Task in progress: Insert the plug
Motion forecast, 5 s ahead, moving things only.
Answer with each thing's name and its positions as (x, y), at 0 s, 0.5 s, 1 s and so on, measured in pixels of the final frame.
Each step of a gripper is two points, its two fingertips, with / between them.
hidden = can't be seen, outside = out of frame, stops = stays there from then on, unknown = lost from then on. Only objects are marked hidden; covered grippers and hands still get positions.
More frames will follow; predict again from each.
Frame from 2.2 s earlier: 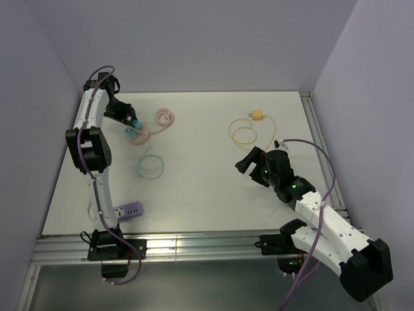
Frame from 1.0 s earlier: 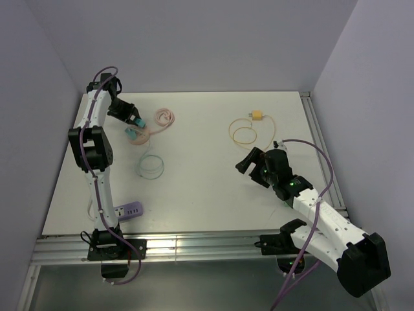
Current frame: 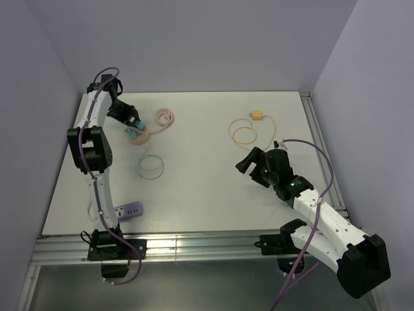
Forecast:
teal charger with cable: (139, 125) (139, 125) (140, 125) (138, 129) (137, 133) stops
round pink power socket: (139, 135) (139, 135) (139, 135) (137, 140) (135, 144) stops
light blue plug adapter: (131, 133) (131, 133) (131, 133) (129, 138) (127, 143) stops
robot's left gripper: (136, 127)/(139, 122) (136, 126)/(139, 122) (137, 126)/(140, 122) (136, 129)/(139, 125) (133, 135)/(136, 131) (132, 136)/(135, 132) (132, 138)/(136, 134) (133, 138)/(136, 134) (133, 138)/(137, 135) (135, 142)/(145, 132) (134, 142)/(146, 128)

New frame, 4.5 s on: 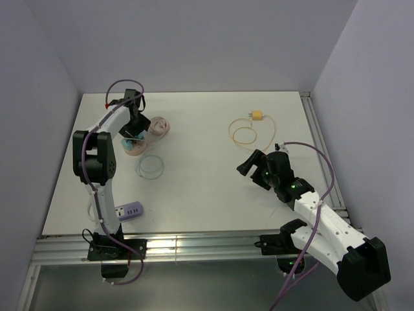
green plug adapter: hidden hidden hidden hidden (290, 201) (290, 201) (290, 201) (289, 200) (287, 198) (273, 185) (244, 165)
robot's left gripper: (135, 142)/(146, 132) (133, 140)/(146, 126) (131, 127)/(144, 111) (147, 149)/(159, 134) (150, 155)/(165, 145) (158, 164)/(172, 155) (162, 163)/(176, 156) (163, 164)/(177, 156) (163, 164)/(177, 156) (157, 163)/(174, 154) (153, 158)/(167, 151)
robot's right gripper: (238, 168)/(254, 178) (239, 168)/(254, 178) (238, 170)/(255, 178) (241, 169)/(256, 176) (243, 161)/(261, 170) (282, 165)/(296, 182) (285, 184)/(296, 203) (287, 188)/(295, 205) (286, 194)/(291, 204) (278, 187)/(283, 197) (240, 154)/(246, 162)

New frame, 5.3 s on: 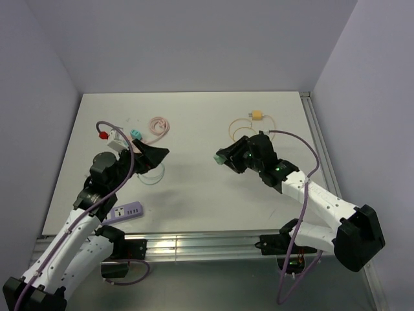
green plug adapter: (220, 159) (203, 159) (195, 159) (193, 156) (191, 154) (191, 153) (189, 152) (186, 149) (175, 137) hidden (155, 126)
robot's left gripper: (157, 154)/(168, 150) (175, 150)/(189, 148) (181, 150)/(191, 151) (185, 152)/(193, 154) (188, 154)/(194, 155) (188, 154)/(195, 155) (191, 154)/(194, 155) (185, 151)/(189, 151) (173, 141)/(178, 141) (159, 116)/(164, 116) (150, 126)/(155, 126)
robot's right gripper: (218, 153)/(224, 160) (201, 153)/(204, 162) (193, 153)/(196, 163) (192, 149)/(195, 159) (190, 148)/(192, 158) (190, 148)/(192, 159) (190, 149)/(192, 160) (186, 145)/(195, 163) (216, 148)/(227, 159) (228, 165)/(242, 169) (231, 172)/(246, 175)

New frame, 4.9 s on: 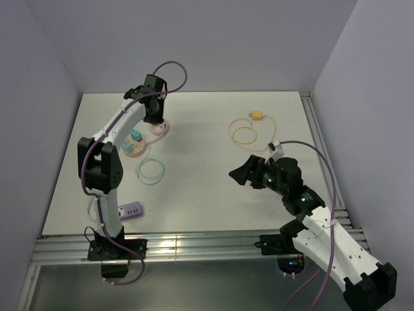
green plug adapter: (156, 123) (149, 134) (143, 136) (139, 141) (137, 144) stops
robot's left gripper: (154, 122)/(159, 123) (148, 133)/(153, 134) (141, 136)/(146, 137) (137, 141)/(142, 143) (135, 143)/(140, 145) stops

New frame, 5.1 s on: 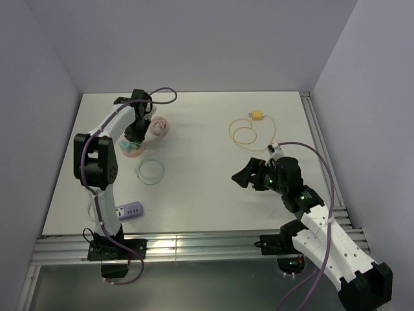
robot's left gripper: (133, 143)/(138, 145) (134, 143)/(138, 144) (134, 143)/(139, 144) (134, 144)/(139, 145) (135, 145)/(139, 146) (134, 144)/(140, 145) (130, 142)/(147, 145) (127, 118)/(150, 122) (127, 114)/(151, 115) (136, 130)/(157, 128) (153, 143)/(168, 142)

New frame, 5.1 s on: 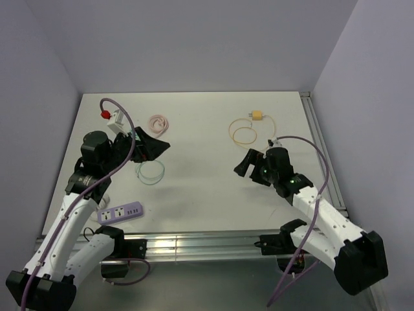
yellow charger with cable: (257, 115) hidden hidden (257, 115) (257, 115) (256, 115) (252, 120) (236, 140) (199, 175) (196, 183) (196, 183)
robot's left gripper: (154, 145)/(168, 144) (158, 154)/(170, 154) (160, 157)/(170, 158) (164, 157)/(175, 157) (168, 158)/(178, 157) (168, 159)/(179, 159) (168, 164)/(179, 163) (163, 159)/(176, 158) (162, 159)/(175, 157) (172, 170)/(188, 172) (172, 169)/(187, 170)
robot's right gripper: (235, 169)/(252, 175) (238, 123)/(254, 133) (248, 112)/(263, 121) (267, 112)/(281, 122) (268, 118)/(280, 127) (262, 122)/(270, 129) (262, 124)/(262, 124) (225, 139)/(225, 139) (212, 182)/(218, 182) (210, 186)/(224, 186) (211, 189)/(217, 189)

